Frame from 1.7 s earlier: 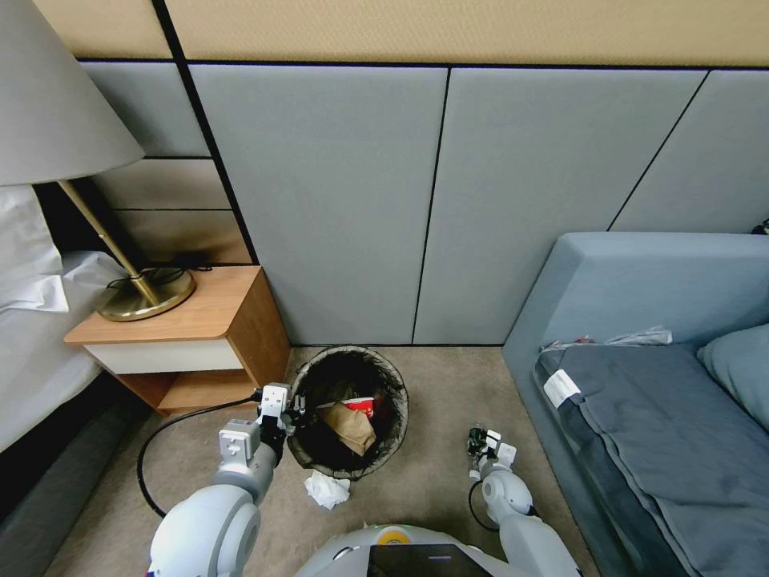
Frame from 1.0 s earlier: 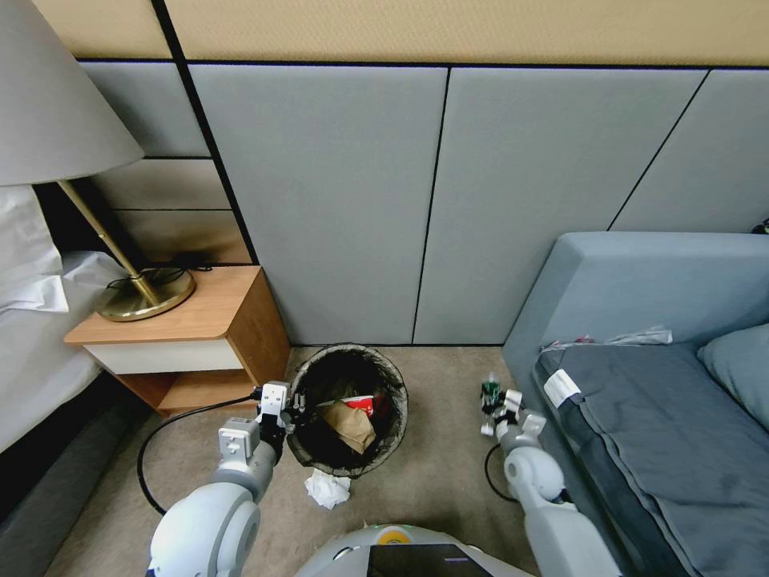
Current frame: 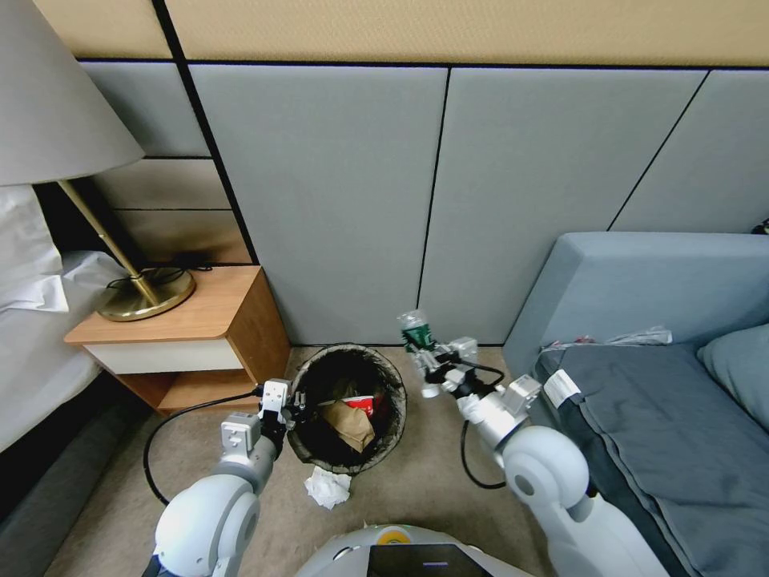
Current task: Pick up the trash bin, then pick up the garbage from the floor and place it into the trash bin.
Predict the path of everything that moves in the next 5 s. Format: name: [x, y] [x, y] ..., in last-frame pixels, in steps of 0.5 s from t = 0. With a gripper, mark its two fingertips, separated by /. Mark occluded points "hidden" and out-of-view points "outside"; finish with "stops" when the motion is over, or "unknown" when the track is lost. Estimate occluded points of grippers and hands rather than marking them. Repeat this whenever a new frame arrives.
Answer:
plastic bottle with green label: [421, 351] [381, 358] [357, 375] [351, 396] [346, 416] [335, 436] [333, 438] stops
crumpled white tissue: [327, 487] [327, 487] [327, 487] [327, 487] [327, 487] [327, 487] [327, 487] [329, 486] [330, 485] [336, 483] [363, 476]
robot's right gripper: [415, 333]/[406, 336] [366, 339]/[356, 343] [343, 360]/[332, 365] [347, 374]/[337, 379] [361, 366]/[329, 380] [387, 355]/[345, 369] [448, 339]/[406, 339] [535, 355]/[486, 357] [542, 380]/[493, 380] [540, 388]/[491, 387] [538, 391]/[489, 390]

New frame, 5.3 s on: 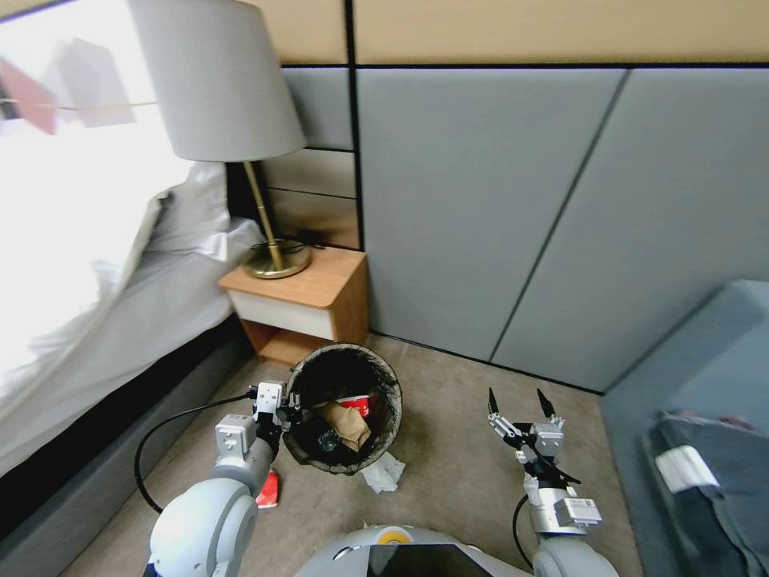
crumpled white tissue: [382, 471] [409, 473] [427, 474] stops
robot's right gripper: [536, 392]/[488, 391] [534, 394]/[487, 393] [534, 395]/[487, 394] [523, 396]/[482, 403] [484, 412]/[456, 428] [456, 431]/[435, 454] [452, 452]/[430, 474] [450, 458]/[428, 480] [436, 458]/[415, 478] [427, 455]/[405, 475] [424, 456]/[406, 472]

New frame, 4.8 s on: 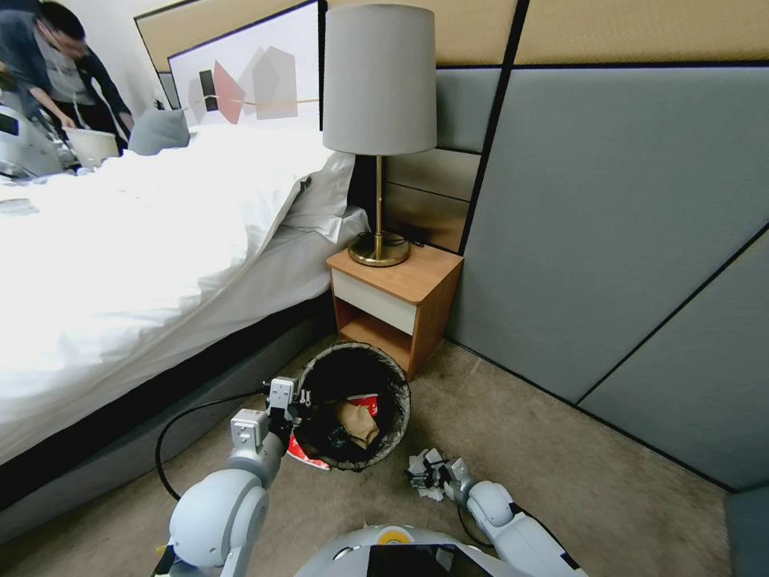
crumpled white tissue: [430, 475] [429, 475] [429, 477] [441, 452] [447, 395] [442, 352] [408, 349] [369, 376] [356, 406] [358, 398] [375, 391]
robot's right gripper: [425, 455]/[404, 474] [420, 461]/[410, 470] [415, 467]/[415, 467] [428, 436]/[428, 436] [440, 372]/[439, 372] [439, 326]/[439, 326] [401, 318]/[401, 318] [352, 351]/[351, 351] [344, 378]/[341, 380] [359, 367]/[334, 393] [367, 363]/[330, 400]

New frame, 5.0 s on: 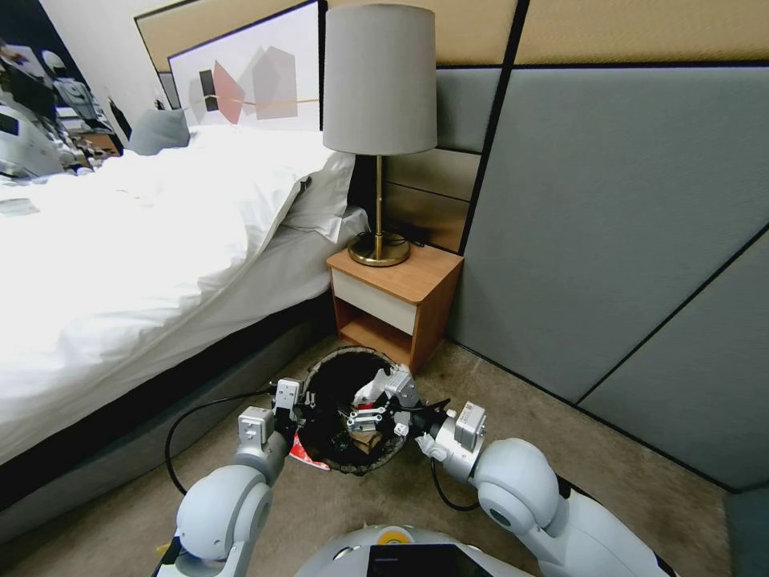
crumpled white tissue: [375, 391] [368, 392] [368, 404] [368, 415] [369, 427] [366, 428] [363, 427] [359, 426] [357, 424] stops
robot's right gripper: [367, 363]/[330, 400] [366, 363]/[329, 402] [363, 366]/[326, 407] [367, 374]/[330, 415] [372, 385]/[335, 424] [379, 372]/[340, 409] [412, 342]/[371, 368] [456, 320]/[411, 335] [527, 350]/[478, 355] [527, 385]/[480, 388] [532, 387]/[484, 390]

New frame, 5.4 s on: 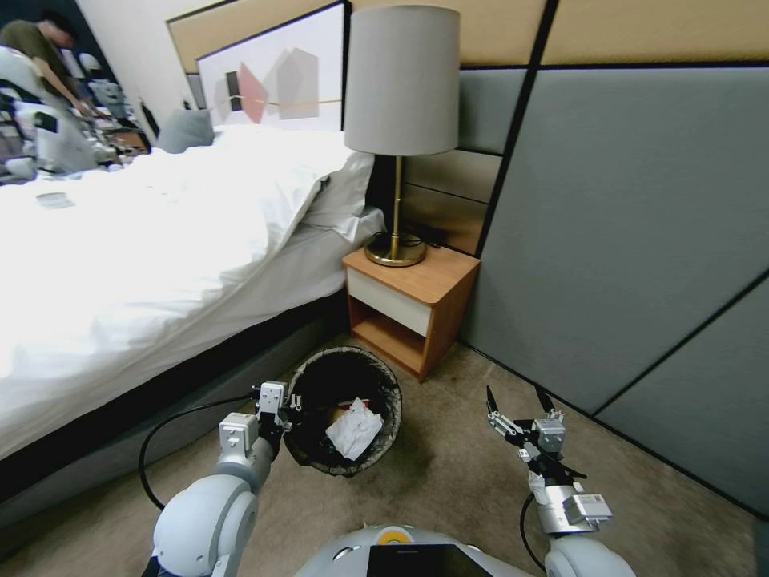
robot's right gripper: [533, 387]/[486, 389] [534, 387]/[486, 389] [533, 388]/[486, 390] [533, 389]/[486, 391] [532, 394]/[487, 395] [532, 398]/[489, 397] [532, 407]/[491, 406] [501, 418]/[469, 418] [487, 427]/[458, 432] [480, 431]/[453, 436] [483, 434]/[455, 438]

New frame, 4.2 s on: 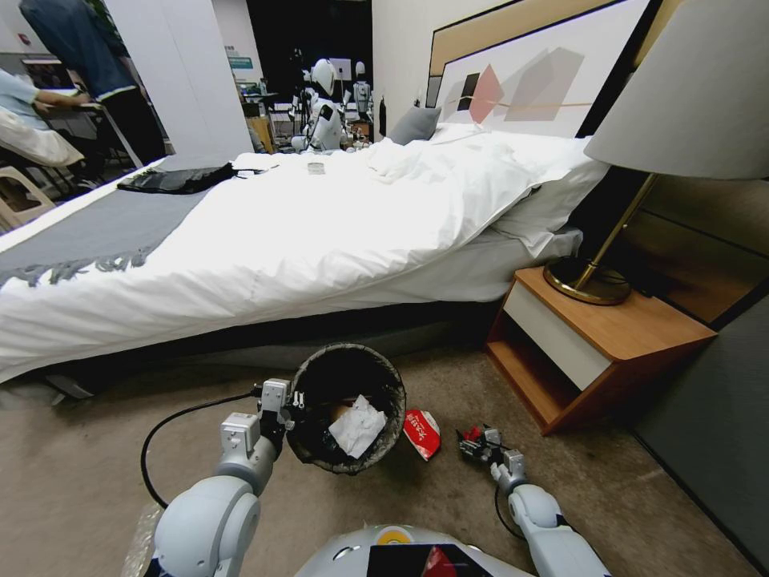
small red wrapper: [471, 436] [471, 436] [471, 436] [472, 437] [473, 437] [475, 438] [478, 426] [473, 378] [457, 342] [399, 353] [349, 365]
robot's right gripper: [483, 427]/[455, 433] [481, 435]/[454, 439] [484, 434]/[456, 437] [480, 434]/[457, 436] [473, 435]/[464, 435] [469, 437]/[469, 437] [472, 421]/[472, 421] [477, 361]/[477, 361] [440, 328]/[440, 328] [369, 350]/[369, 350] [328, 368]/[328, 368]

